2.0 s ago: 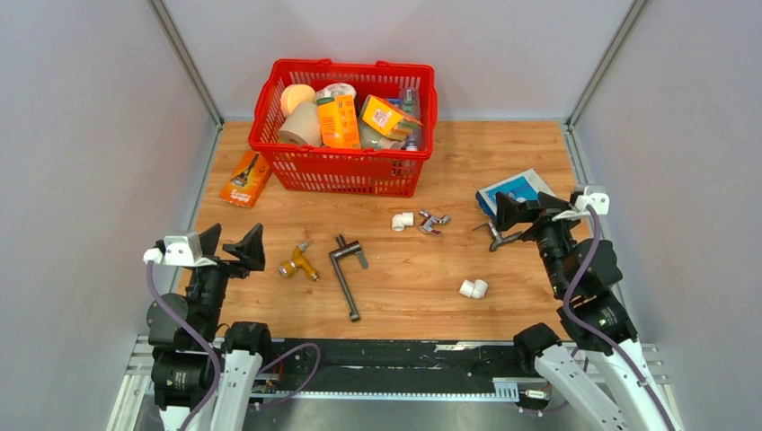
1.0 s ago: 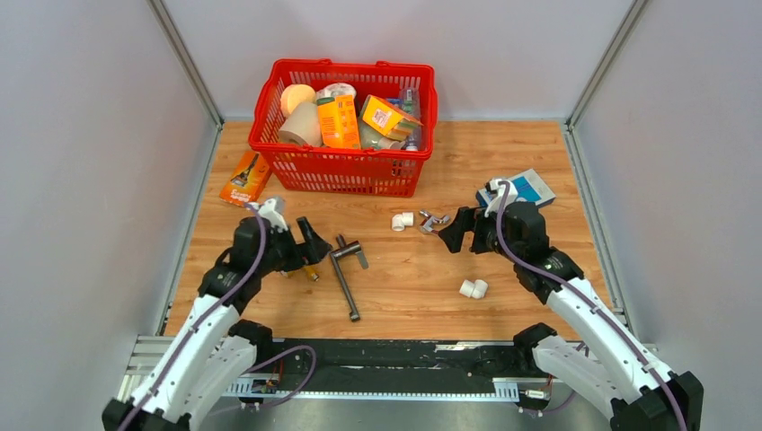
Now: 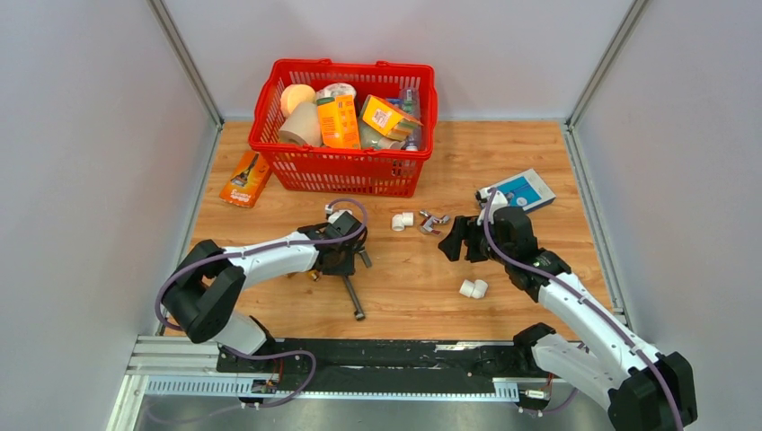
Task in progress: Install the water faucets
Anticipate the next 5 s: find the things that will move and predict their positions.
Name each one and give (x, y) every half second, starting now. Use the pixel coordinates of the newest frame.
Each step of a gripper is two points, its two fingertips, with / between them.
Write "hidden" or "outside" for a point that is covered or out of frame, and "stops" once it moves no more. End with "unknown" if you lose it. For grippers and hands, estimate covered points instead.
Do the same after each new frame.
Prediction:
dark metal faucet with long spout: (350, 271) (359, 250) (371, 245) (379, 244) (381, 243) (384, 243) (381, 237) (374, 234) (366, 247) (365, 248) (360, 253)
robot's left gripper: (338, 271)/(347, 271) (354, 248)/(354, 248) (365, 237)/(365, 237) (371, 232)/(371, 232) (373, 230)/(373, 230) (367, 224)/(376, 236) (365, 211)/(380, 239) (375, 217)/(381, 247) (387, 235)/(387, 258) (390, 246)/(388, 260) (379, 247)/(379, 258)
robot's right gripper: (439, 245)/(463, 242) (430, 235)/(453, 230) (407, 224)/(423, 220) (392, 232)/(404, 228) (387, 237)/(396, 234) (390, 240)/(396, 238) (395, 239)/(400, 234) (395, 232)/(399, 224) (388, 248)/(389, 238) (387, 250)/(388, 239) (391, 259)/(396, 228)

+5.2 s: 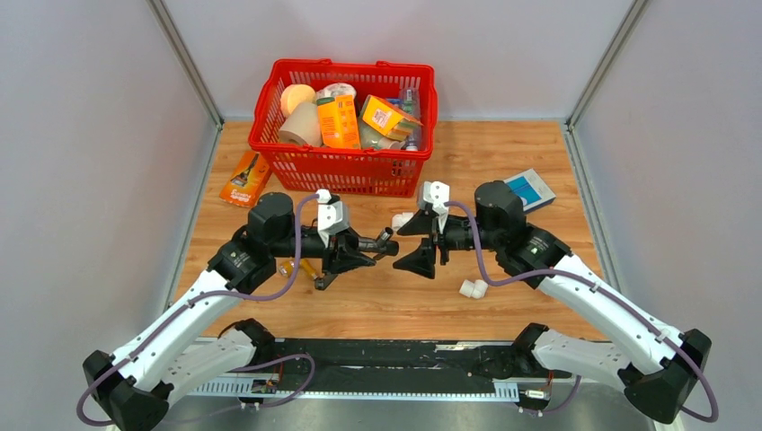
dark metal faucet with long spout: (358, 255) (359, 254) (362, 256) (367, 257) (367, 257) (366, 259) (349, 251) (314, 239) (298, 239) stops
robot's left gripper: (374, 250)/(375, 261) (379, 249)/(379, 260) (380, 238)/(382, 258) (381, 226)/(386, 245) (385, 237)/(388, 251) (388, 241)/(389, 252) (380, 240)/(383, 250) (321, 208)/(330, 216) (302, 211)/(312, 216) stops
robot's right gripper: (393, 264)/(397, 234) (385, 262)/(386, 238) (384, 258)/(384, 248) (385, 256)/(386, 246) (387, 258)/(388, 248) (386, 258)/(387, 248) (384, 261)/(386, 244) (407, 244)/(431, 229) (464, 271)/(491, 285) (469, 279)/(487, 294) (463, 281)/(470, 288)

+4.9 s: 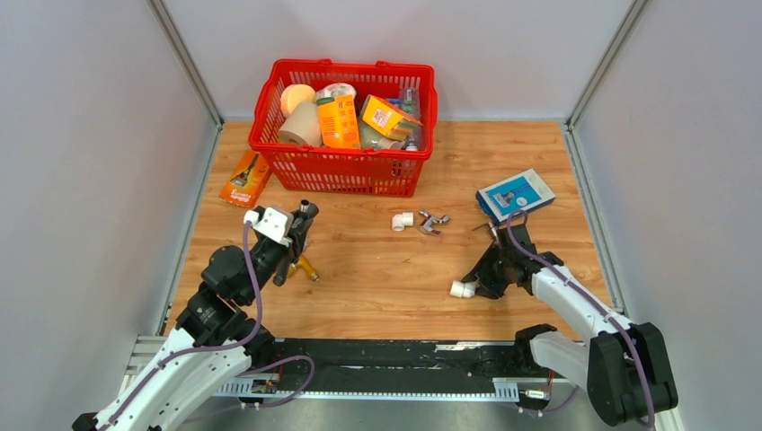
dark metal faucet with long spout: (296, 239) (296, 240) (292, 239) (278, 238) (279, 238) (285, 238) (293, 239) (294, 241) (299, 243) (324, 259) (338, 270)
white plastic elbow fitting: (464, 288) (444, 266) hidden (412, 262) hidden hidden (407, 268) (406, 268) (405, 265) (399, 242) (391, 243)
robot's left gripper: (301, 211)/(311, 217) (303, 213)/(313, 218) (295, 211)/(306, 215) (276, 208)/(288, 210) (276, 208)/(288, 211) (288, 210)/(299, 214) (297, 212)/(308, 217) (299, 212)/(309, 217) (307, 215)/(317, 221) (351, 246)/(355, 256) (360, 260)/(363, 271)
robot's right gripper: (463, 281)/(473, 290) (443, 259)/(452, 261) (416, 249)/(424, 244) (406, 260)/(412, 254) (384, 273)/(402, 253) (394, 272)/(415, 248) (400, 273)/(411, 254) (401, 276)/(409, 261) (402, 273)/(407, 264) (403, 233)/(410, 223) (387, 255)/(389, 242)

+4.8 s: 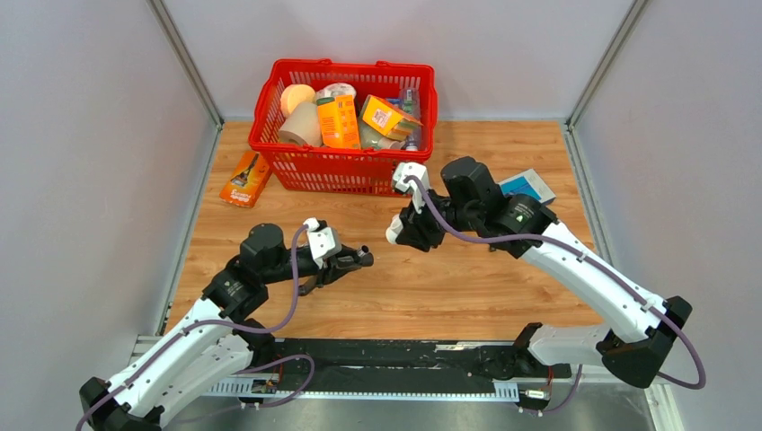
dark metal faucet with long spout: (337, 267) (339, 274) (339, 274) (332, 273) (332, 281) (330, 280) (328, 279) (327, 279) (327, 279) (331, 272) (332, 269)
white plastic elbow fitting: (396, 230) (386, 256) (381, 261) (383, 265) (387, 276) (385, 273) (384, 271) (383, 273) (384, 275) (388, 268) (387, 261)
robot's left gripper: (357, 253)/(361, 264) (362, 265)/(364, 276) (365, 266)/(366, 277) (366, 265)/(365, 277) (367, 276)/(365, 288) (364, 275)/(363, 287) (363, 273)/(362, 285) (364, 273)/(364, 285) (364, 273)/(364, 286) (367, 267)/(368, 279) (367, 260)/(369, 273)
robot's right gripper: (398, 239)/(403, 228) (386, 267)/(384, 253) (386, 266)/(381, 253) (389, 268)/(384, 255) (393, 279)/(387, 266) (392, 276)/(386, 263) (389, 277)/(383, 264) (388, 279)/(383, 267) (388, 281)/(383, 268) (391, 275)/(387, 261) (390, 269)/(387, 255)

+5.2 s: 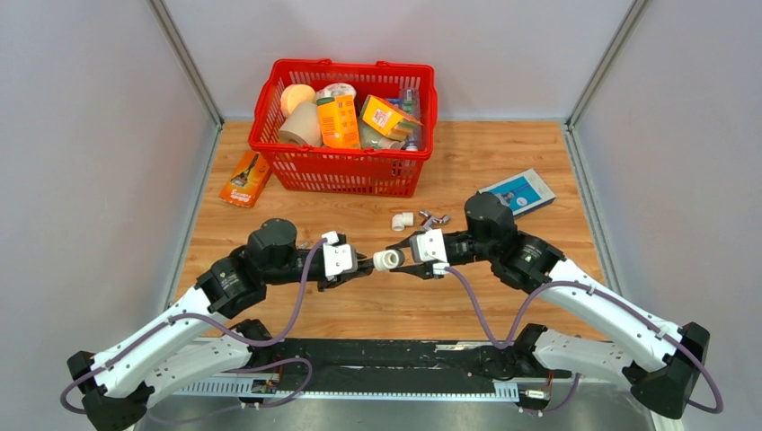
dark metal faucet with long spout: (332, 268) (329, 262) (327, 247) (337, 245) (346, 252) (345, 262) (344, 271) (342, 281) (340, 284) (337, 283) (334, 277)
white plastic elbow fitting: (387, 260) (382, 248) (378, 229) (386, 226) (396, 231) (388, 247) (382, 261) (383, 274) (381, 280) (380, 279) (375, 272)
robot's left gripper: (366, 260)/(368, 272) (362, 249)/(365, 261) (361, 231)/(365, 242) (358, 220)/(364, 231) (367, 244)/(370, 255) (369, 257)/(370, 269) (369, 264)/(369, 276) (370, 276)/(370, 288) (369, 281)/(368, 292) (366, 279)/(366, 291) (361, 273)/(361, 284)
robot's right gripper: (389, 269)/(386, 254) (384, 257)/(382, 244) (377, 240)/(378, 227) (385, 231)/(388, 219) (403, 238)/(403, 223) (392, 261)/(388, 247) (388, 265)/(382, 252) (390, 279)/(383, 267) (389, 282)/(381, 271) (386, 282)/(379, 269) (378, 277)/(374, 263)

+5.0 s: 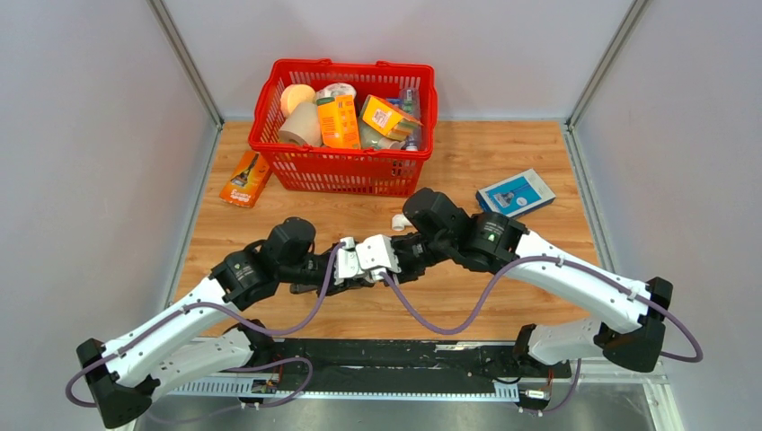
dark metal faucet with long spout: (335, 279) (327, 264) (320, 256) (319, 252) (323, 245) (329, 242) (336, 250) (342, 250) (345, 251) (349, 253) (352, 251)
white plastic elbow fitting: (376, 273) (366, 260) (360, 241) (359, 235) (378, 212) (407, 196) hidden (419, 257) stops
robot's left gripper: (361, 274)/(362, 286) (351, 264)/(354, 276) (347, 247)/(351, 258) (346, 237)/(352, 248) (346, 233)/(352, 243) (342, 220)/(349, 229) (360, 233)/(365, 244) (368, 233)/(372, 243) (372, 235)/(376, 246) (378, 238)/(382, 249) (381, 235)/(384, 246)
robot's right gripper: (379, 278)/(375, 264) (367, 268)/(367, 255) (360, 247)/(366, 238) (360, 235)/(367, 229) (364, 225)/(372, 221) (412, 226)/(422, 222) (419, 257)/(429, 253) (405, 253)/(425, 240) (392, 232)/(403, 212) (381, 237)/(388, 221) (379, 234)/(380, 233)

